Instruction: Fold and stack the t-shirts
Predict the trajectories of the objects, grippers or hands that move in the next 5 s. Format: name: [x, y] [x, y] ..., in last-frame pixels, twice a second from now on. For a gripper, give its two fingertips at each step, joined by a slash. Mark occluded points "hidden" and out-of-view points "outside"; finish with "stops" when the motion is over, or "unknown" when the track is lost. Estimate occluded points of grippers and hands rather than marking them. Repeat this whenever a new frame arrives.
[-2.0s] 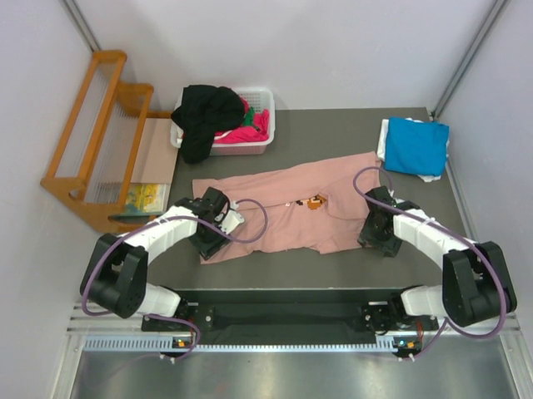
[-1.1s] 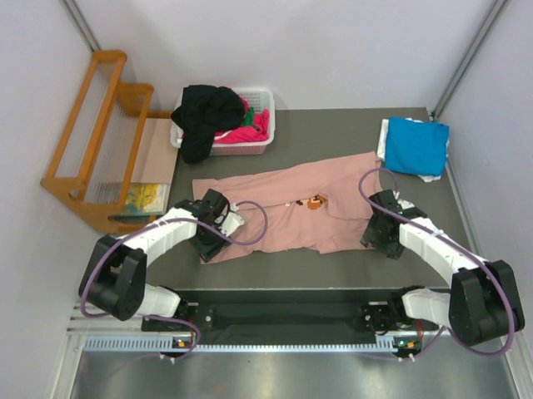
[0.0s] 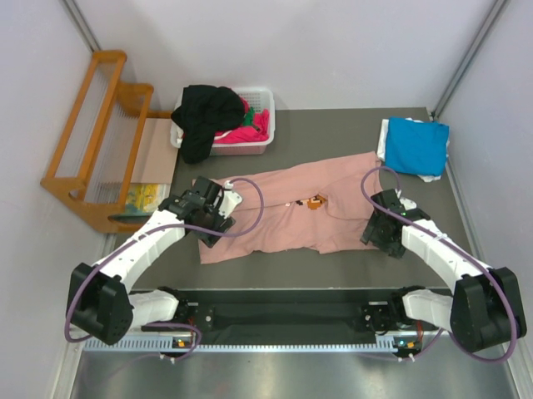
robot's left gripper: [201, 228]/[215, 241] [201, 236]/[214, 249] [201, 241]/[214, 254] [201, 244]/[213, 256] [200, 244]/[210, 254] [201, 245]/[210, 256] [201, 251]/[208, 261] [201, 249]/[207, 257] [200, 252]/[209, 264] [201, 259]/[208, 270] [202, 261]/[207, 267]

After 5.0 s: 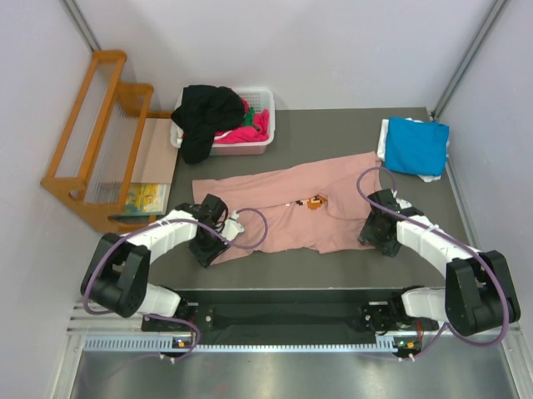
pink t-shirt: [293, 209] [293, 209] [293, 209] [293, 209] [294, 212] [292, 224] [292, 215] [296, 209] [292, 205] stops
robot's left gripper: [202, 261]/[207, 267] [202, 261]/[205, 265] [202, 261]/[205, 264] [198, 246]/[198, 246] [195, 246]/[195, 246] [188, 254]/[188, 254] [194, 222]/[194, 223] [196, 204]/[196, 204] [193, 206]/[193, 206] [190, 206]/[193, 208] [181, 191]/[197, 203]
robot's right gripper: [366, 243]/[384, 252] [367, 242]/[379, 248] [372, 242]/[372, 242] [374, 243]/[375, 243] [372, 250]/[372, 251] [365, 268]/[365, 268] [365, 216]/[365, 216] [367, 208]/[367, 208] [360, 188]/[360, 188] [356, 183]/[367, 189] [354, 169]/[377, 180]

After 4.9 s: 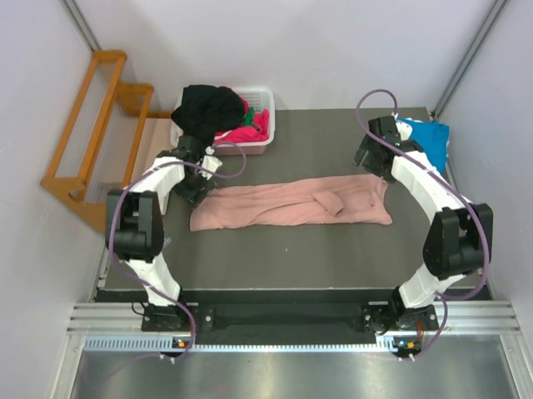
pink t-shirt: [292, 204] [292, 204] [292, 204] [280, 206] stops
robot's left gripper: [181, 195]/[196, 207] [208, 196]/[224, 211] [210, 210]/[225, 223] [182, 211]/[199, 220] [181, 209]/[197, 220] [179, 212]/[195, 223] [177, 213]/[193, 225] [177, 214]/[193, 225] [177, 213]/[193, 224] [175, 204]/[191, 216] [174, 203]/[191, 215]
robot's right gripper: [359, 166]/[383, 177] [334, 204]/[357, 212] [331, 205]/[353, 213] [331, 211]/[354, 218] [317, 208]/[340, 215] [309, 203]/[333, 210] [286, 231]/[310, 231] [296, 215]/[322, 214] [314, 209]/[340, 215] [332, 200]/[356, 214] [349, 193]/[371, 207]

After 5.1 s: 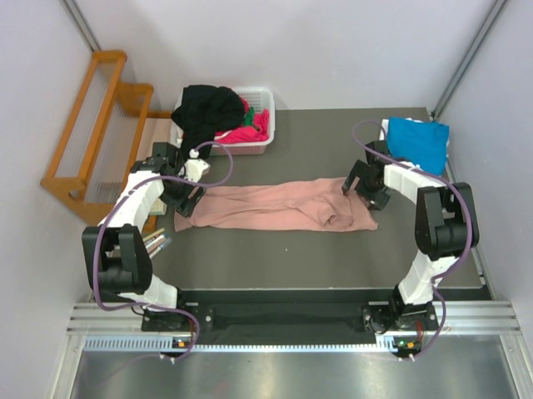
pink t-shirt: [279, 206] [282, 206] [290, 204] [299, 202] [299, 202] [298, 202] [298, 200] [295, 199] [296, 201] [302, 202] [305, 204]
robot's left gripper: [174, 203]/[191, 215] [172, 203]/[188, 216] [170, 204]/[187, 217] [188, 199]/[205, 213] [202, 213]/[217, 226] [214, 223]/[214, 223] [218, 227]/[218, 227] [233, 244]/[233, 244] [251, 257]/[251, 257] [272, 267]/[272, 267] [285, 279]/[285, 279]
robot's right gripper: [345, 194]/[369, 208] [355, 203]/[356, 204] [375, 194]/[376, 194] [375, 191]/[377, 192] [370, 193]/[371, 193] [369, 192]/[370, 193] [367, 183]/[368, 183] [353, 162]/[355, 163] [344, 155]/[345, 156] [341, 147]/[342, 147] [345, 138]/[346, 139]

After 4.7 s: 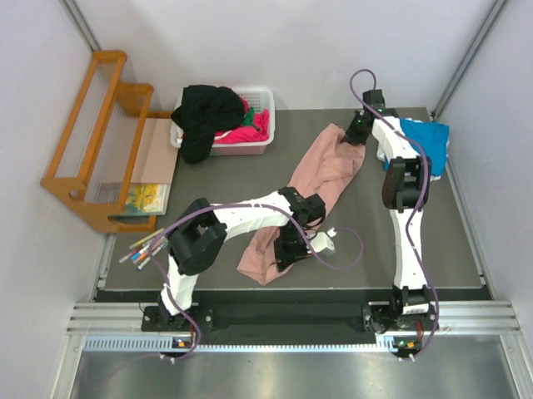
robot's left gripper: [281, 271]/[281, 271] [284, 274]/[285, 289] [247, 195]/[259, 212] [188, 195]/[211, 206] [176, 208]/[202, 213] [172, 210]/[199, 214] [170, 208]/[197, 213] stops
robot's right gripper: [343, 142]/[344, 143] [338, 131]/[352, 141] [344, 115]/[369, 125] [275, 219]/[303, 207] [269, 274]/[289, 257] [260, 281]/[274, 268] [263, 266]/[273, 259] [267, 263]/[272, 260] [260, 265]/[261, 264] [253, 271]/[267, 261] [249, 268]/[273, 249]

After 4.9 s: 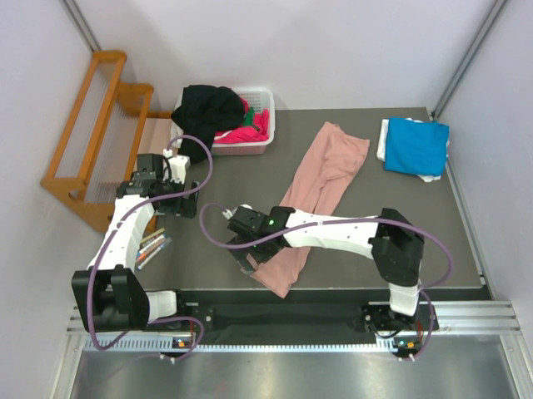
pink t-shirt: [306, 206] [306, 206] [305, 206] [304, 207] [303, 208] [303, 208] [304, 207] [304, 206] [306, 209] [311, 202] [314, 196]
robot's right gripper: [249, 270]/[272, 250] [262, 282]/[282, 258] [260, 290]/[276, 264] [258, 287]/[269, 269] [260, 287]/[268, 271] [260, 286]/[267, 273] [262, 272]/[268, 265] [268, 260]/[268, 260] [261, 271]/[261, 271] [291, 233]/[292, 233] [299, 204]/[300, 204]

